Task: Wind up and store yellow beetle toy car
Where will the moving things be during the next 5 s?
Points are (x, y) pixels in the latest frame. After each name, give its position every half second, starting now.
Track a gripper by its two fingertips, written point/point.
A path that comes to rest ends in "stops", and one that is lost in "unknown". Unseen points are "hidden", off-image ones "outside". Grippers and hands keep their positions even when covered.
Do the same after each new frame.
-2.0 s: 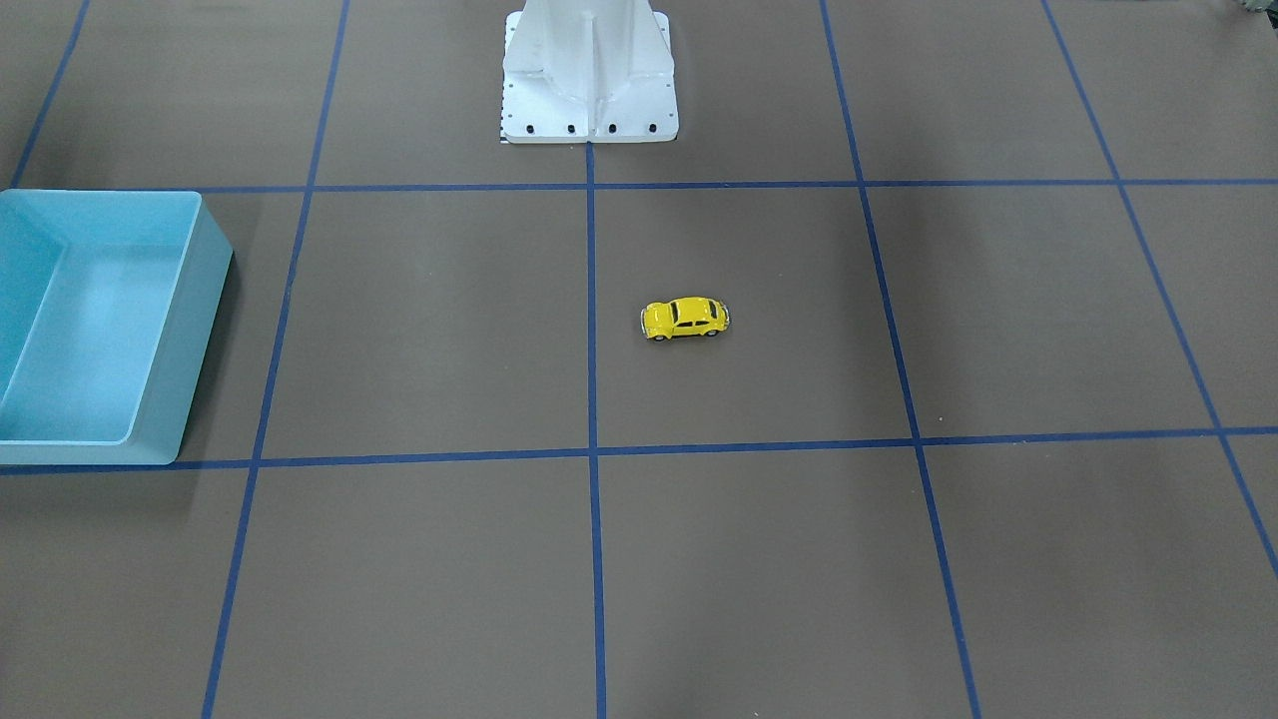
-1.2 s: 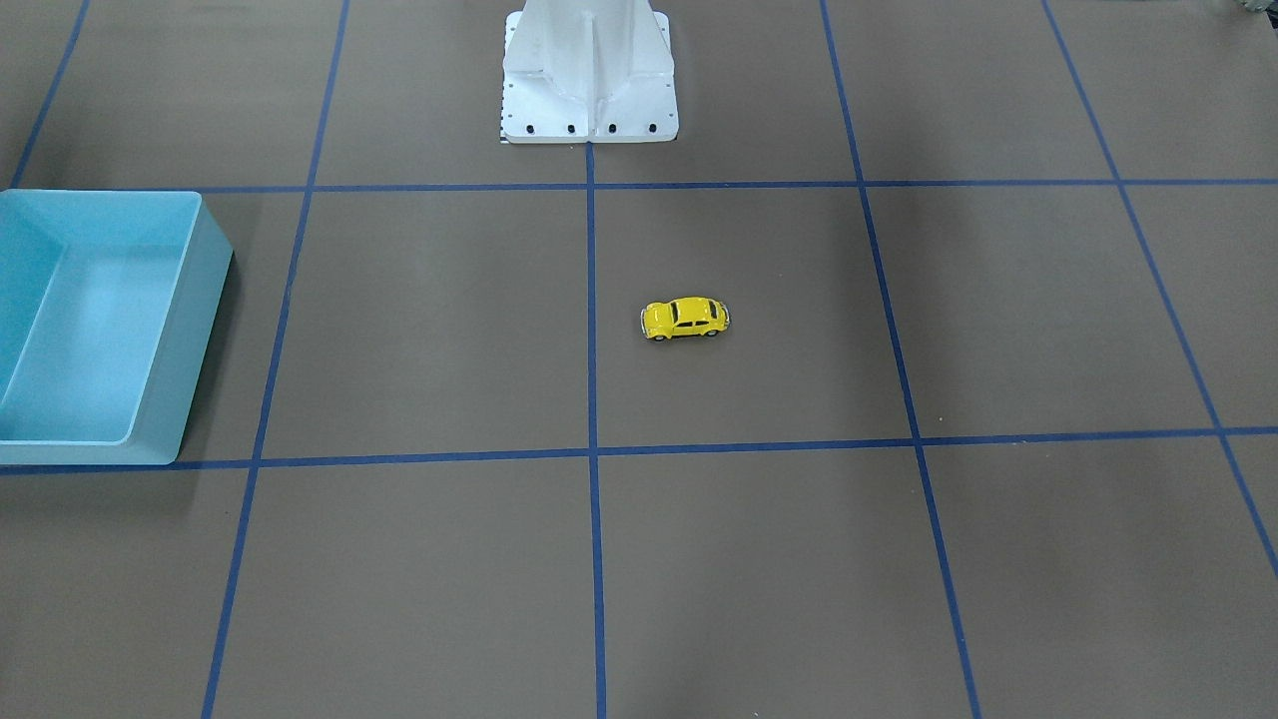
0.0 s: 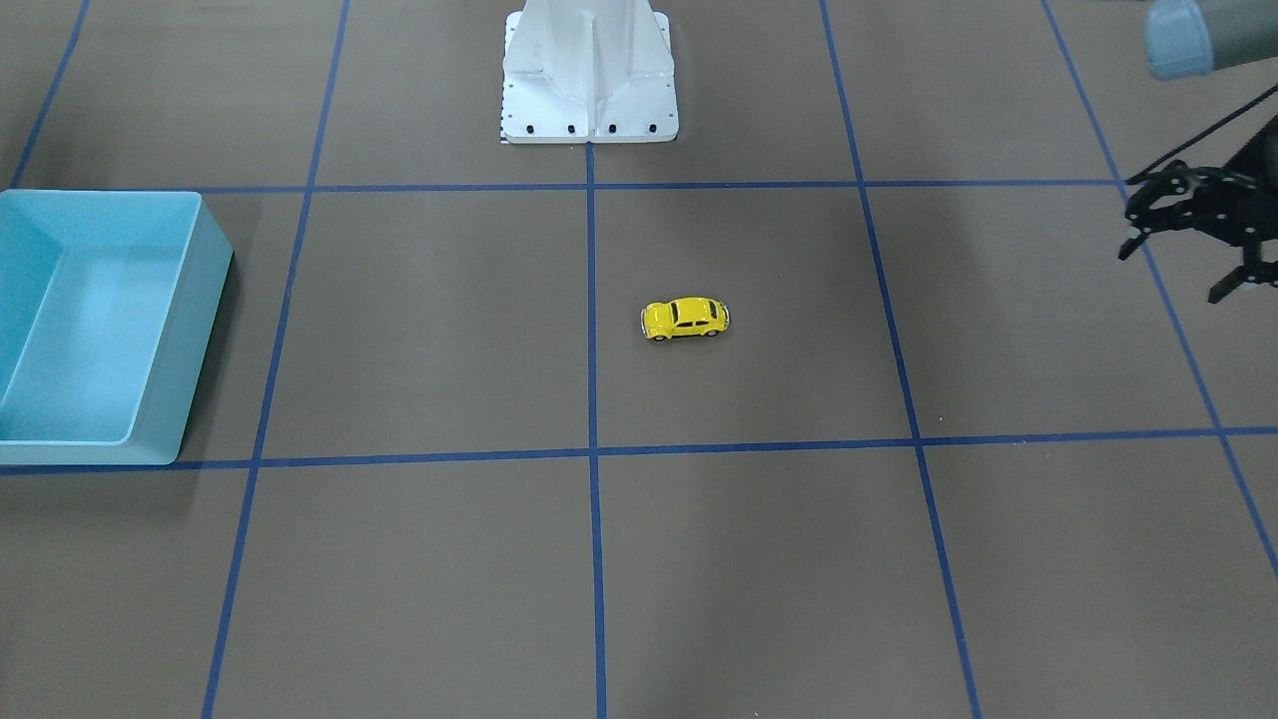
yellow beetle toy car: (685, 318) (685, 318) (685, 318) (685, 318) (685, 318) (685, 318) (687, 321) (693, 330) (718, 330) (766, 318) (813, 306)
robot's left gripper: (1158, 293)/(1079, 251) (953, 286)/(896, 235) (827, 262)/(788, 205) (783, 297)/(749, 240) (732, 331)/(708, 276) (713, 337)/(700, 281) (698, 341)/(687, 284) (691, 347)/(681, 300) (729, 360)/(720, 331) (798, 327)/(787, 299) (819, 319)/(808, 292)

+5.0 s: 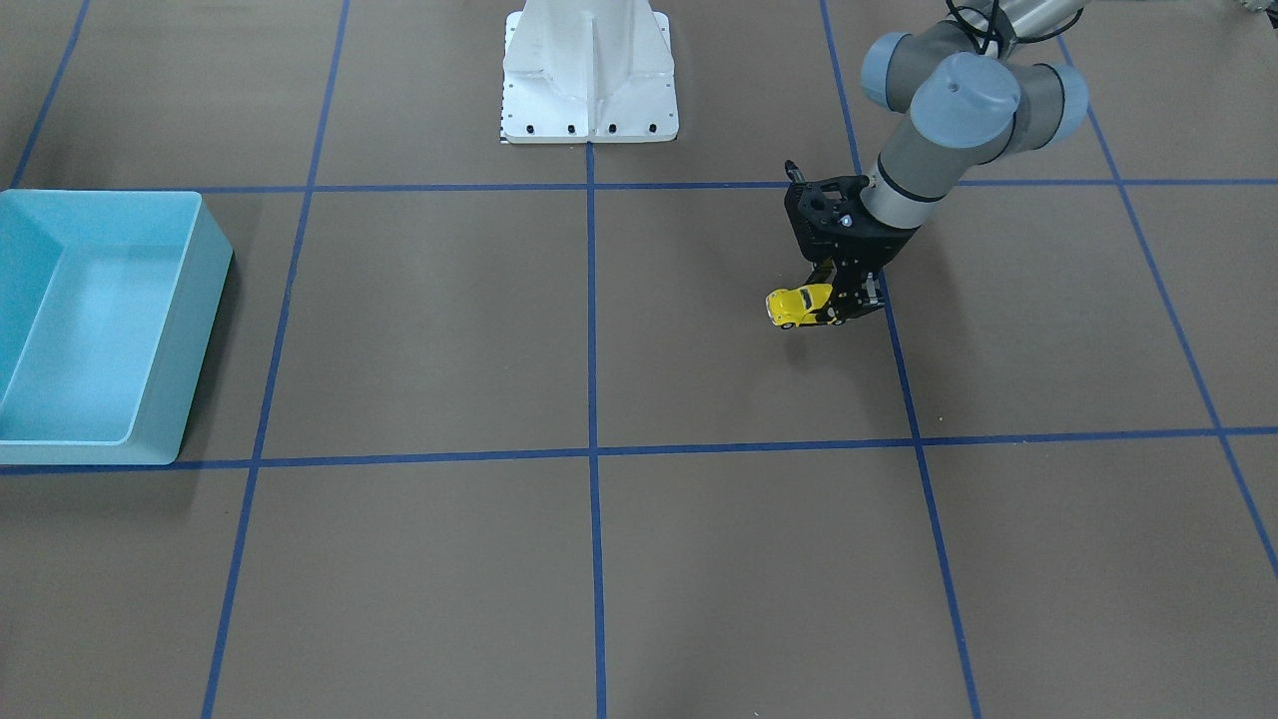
yellow beetle toy car: (813, 306) (817, 315) (822, 324) (830, 324) (839, 321) (847, 320) (851, 319) (853, 319) stops
robot's left gripper: (819, 319)/(808, 292) (820, 340)/(812, 312) (828, 342)/(820, 315) (838, 339)/(830, 312) (844, 337)/(837, 310) (853, 335)/(845, 308) (856, 335)/(848, 308) (857, 334)/(849, 307) (861, 333)/(853, 306) stops

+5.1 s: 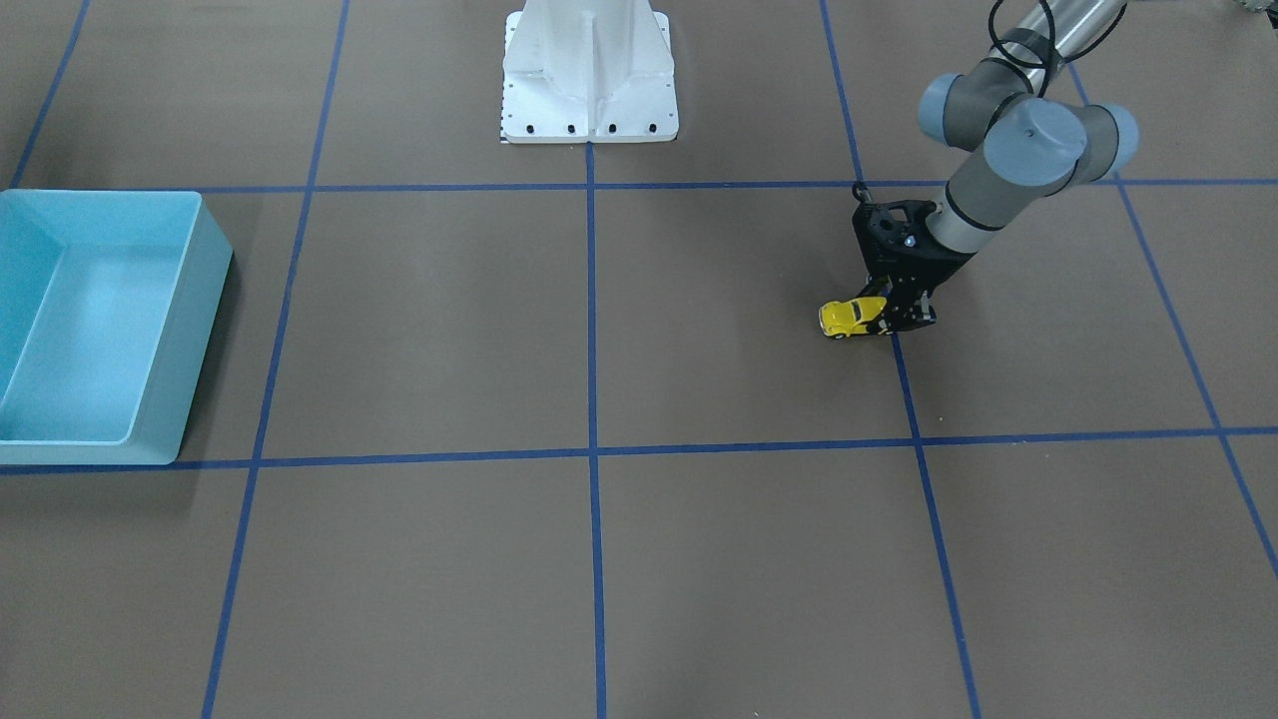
yellow beetle toy car: (863, 316) (833, 318) (803, 320) (772, 322) (698, 328) (635, 334) stops
robot's left gripper: (869, 329)/(861, 303) (870, 329)/(862, 302) (873, 333)/(862, 298) (882, 341)/(865, 286) (892, 341)/(873, 285) (901, 333)/(882, 277) (928, 323)/(905, 267) (955, 309)/(927, 253) (1068, 282)/(1019, 231) (1190, 289)/(1120, 245) (1272, 265)/(1192, 229)

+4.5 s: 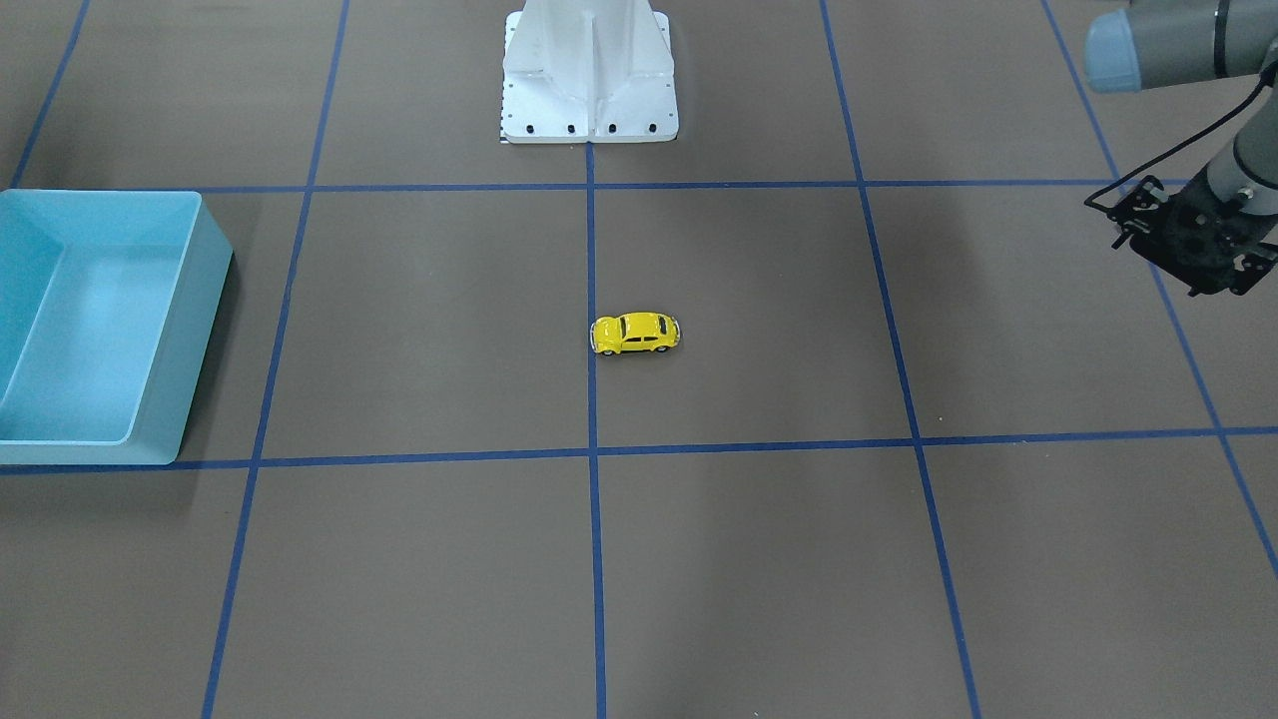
robot's left gripper: (1186, 290)/(1116, 247) (1261, 268)/(1183, 231) outside/(1255, 203) outside outside outside outside outside stops

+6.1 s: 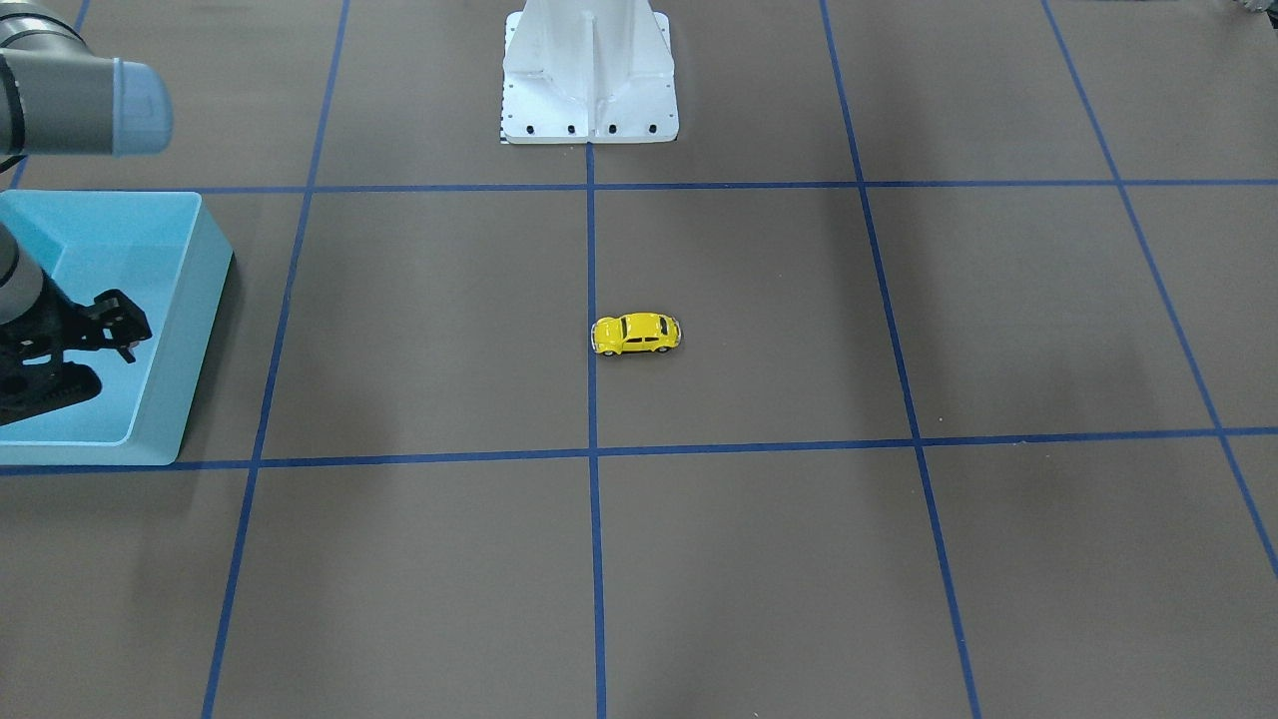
robot's right gripper: (123, 357)/(19, 387) (240, 338)/(146, 384) (355, 309)/(277, 369) (430, 255)/(379, 328) (530, 225)/(499, 291) (597, 257)/(576, 318) (602, 288)/(595, 349) (606, 287)/(614, 345) (604, 284)/(614, 340) (606, 297)/(616, 353) (607, 306)/(616, 363)

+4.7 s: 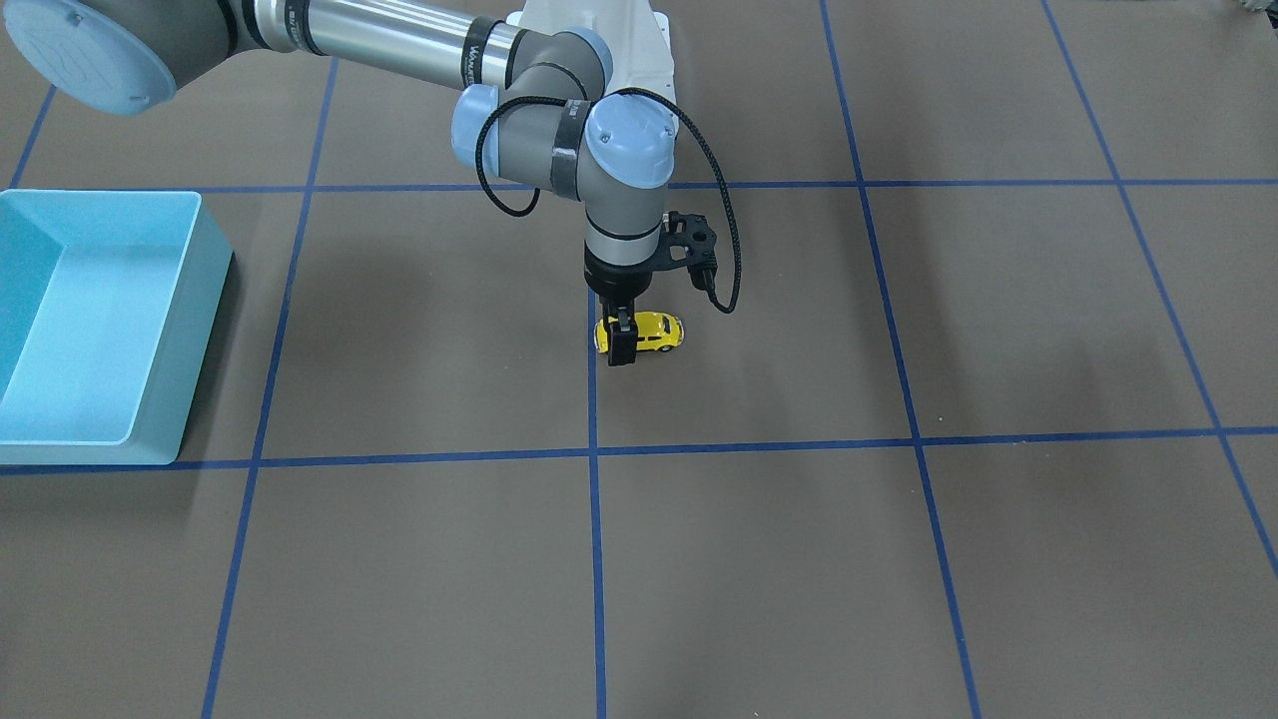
yellow beetle toy car: (639, 334) (639, 334) (639, 333) (640, 331) (638, 331) (543, 350) (328, 388) (159, 416) (126, 408) (93, 401) (70, 395)
robot's right gripper: (606, 305)/(616, 362) (607, 303)/(617, 360) (607, 296)/(616, 351) (608, 304)/(617, 355) (615, 312)/(622, 349) (579, 324)/(580, 358) (400, 352)/(386, 392) (123, 389)/(82, 431) (4, 339)/outside outside (7, 310)/outside

